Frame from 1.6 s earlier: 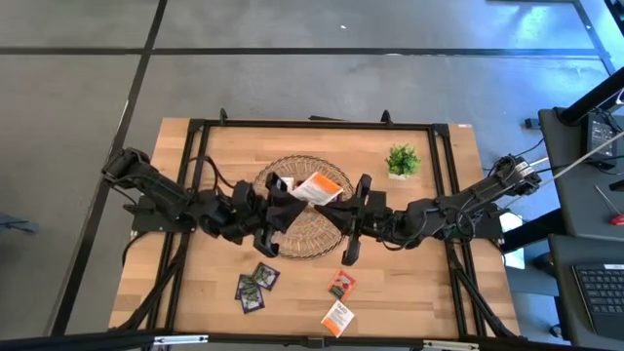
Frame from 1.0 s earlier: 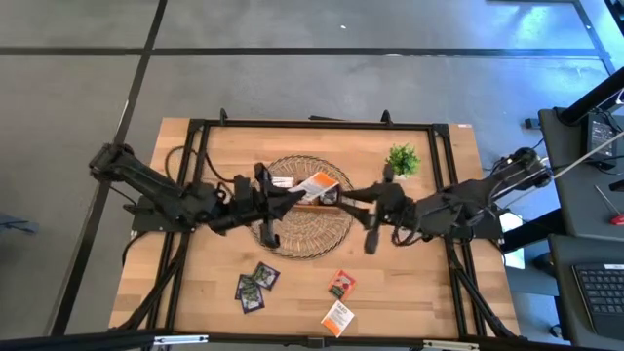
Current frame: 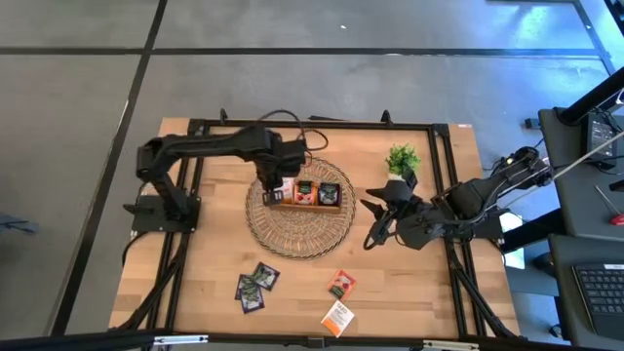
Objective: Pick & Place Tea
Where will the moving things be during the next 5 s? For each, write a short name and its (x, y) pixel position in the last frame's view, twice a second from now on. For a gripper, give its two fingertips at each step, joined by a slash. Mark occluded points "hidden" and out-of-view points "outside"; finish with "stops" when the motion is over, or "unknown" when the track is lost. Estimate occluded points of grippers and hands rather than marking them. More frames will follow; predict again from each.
dark blue tea packet: (265, 276) (265, 276) (265, 276) (265, 276) (265, 276) (265, 276) (266, 277) (282, 287) stops
robot's left gripper: (275, 187)/(275, 187) (277, 188)/(277, 189) (278, 188)/(278, 192) (286, 175)/(287, 183) (295, 240)/(295, 249) (260, 272)/(265, 279) (255, 272)/(260, 278) (270, 279)/(276, 284) (276, 279)/(282, 284) stops
robot's right gripper: (361, 201)/(366, 193) (358, 204)/(363, 196) (360, 204)/(365, 196) (361, 208)/(366, 200) (357, 250)/(361, 242) (337, 264)/(338, 258) (313, 278)/(316, 272) (310, 285)/(314, 281) (308, 286)/(313, 282) (309, 297)/(310, 289) (296, 312)/(296, 304)

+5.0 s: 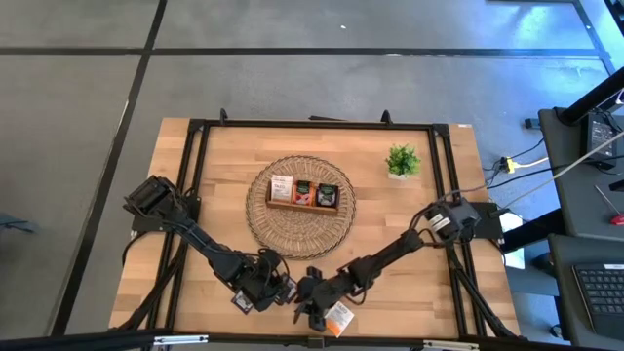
dark blue tea packet: (284, 289) (285, 288) (286, 288) (287, 288) (292, 273) (293, 272) (294, 274) (295, 277) (296, 280) (298, 282) (305, 265)
robot's left gripper: (277, 280)/(283, 285) (279, 282)/(285, 287) (281, 286)/(283, 287) (282, 283)/(282, 283) (286, 268)/(286, 268) (287, 267)/(287, 267) (289, 271)/(289, 271) (293, 281)/(293, 282) stops
robot's right gripper: (296, 312)/(296, 304) (297, 309)/(297, 300) (297, 309)/(298, 300) (304, 300)/(304, 292) (323, 287)/(324, 278) (300, 284)/(301, 275) (302, 278)/(303, 269) (310, 289)/(309, 280) (304, 289)/(303, 280) (300, 286)/(300, 283) (306, 280)/(306, 280)

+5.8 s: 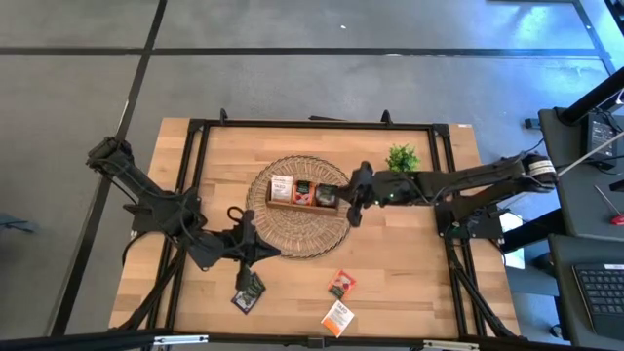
robot's left gripper: (281, 253)/(281, 253) (280, 255)/(280, 255) (280, 255)/(280, 255) (248, 303)/(248, 303) (238, 319)/(238, 319) (243, 313)/(243, 313) stops
robot's right gripper: (331, 193)/(331, 193) (332, 189)/(332, 189) (332, 191)/(333, 189) (322, 222)/(323, 216) (293, 270)/(293, 262) (267, 288)/(269, 278) (256, 300)/(259, 291) (257, 296)/(259, 288) stops

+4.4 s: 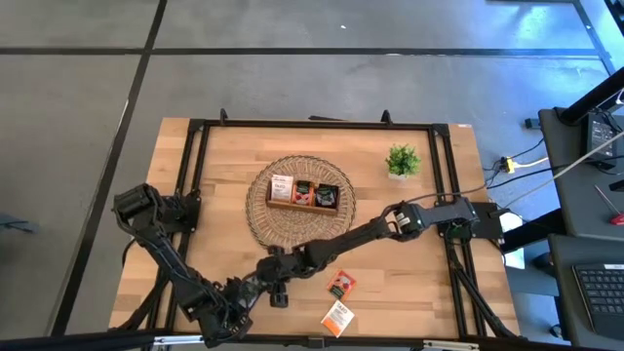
robot's left gripper: (243, 312)/(243, 312) (244, 309)/(244, 309) (243, 309)/(243, 309) (243, 308)/(243, 308) (242, 313)/(242, 313) (239, 310)/(239, 310) (241, 310)/(241, 310) (234, 312)/(234, 312) (237, 302)/(237, 302) (239, 293)/(239, 293) (241, 290)/(241, 290)
robot's right gripper: (262, 291)/(262, 281) (260, 295)/(260, 285) (255, 288)/(256, 278) (253, 292)/(254, 283) (243, 278)/(244, 269) (247, 286)/(247, 277) (249, 294)/(248, 285) (244, 292)/(243, 282) (248, 287)/(247, 276) (250, 287)/(249, 277) (252, 281)/(252, 272)

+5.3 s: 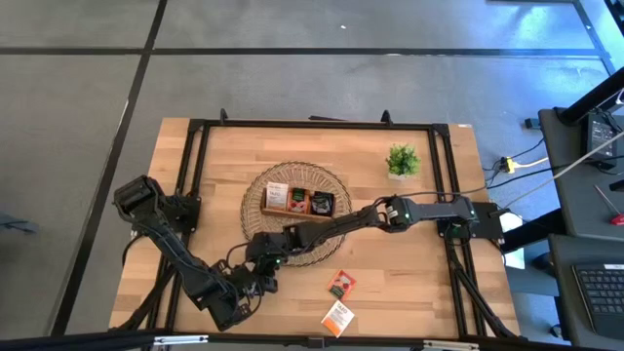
dark blue tea packet: (252, 279) (276, 246) (300, 213) (314, 193) hidden hidden (322, 203) stops
dark blue tea packet: (248, 290) (250, 283) (253, 276) stops
robot's left gripper: (241, 290)/(241, 290) (240, 292)/(240, 292) (251, 277)/(251, 277) (257, 270)/(257, 270) stops
robot's right gripper: (251, 282)/(251, 278) (251, 266)/(251, 266) (293, 211)/(293, 211) (322, 197)/(322, 196) (321, 205)/(321, 204) (319, 203)/(319, 198) (320, 195)/(320, 190) (330, 209)/(330, 205) (321, 204)/(321, 200) stops

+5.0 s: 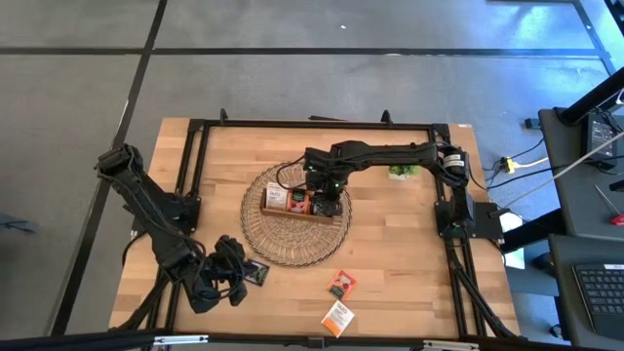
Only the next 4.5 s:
robot's right gripper: (324, 205)/(324, 203) (323, 204)/(323, 201) (322, 202)/(322, 202) (322, 201)/(322, 199) (315, 197)/(319, 187) (321, 197)/(325, 187) (321, 199)/(323, 195) (321, 195)/(321, 194) (322, 197)/(322, 197) (326, 197)/(326, 197)

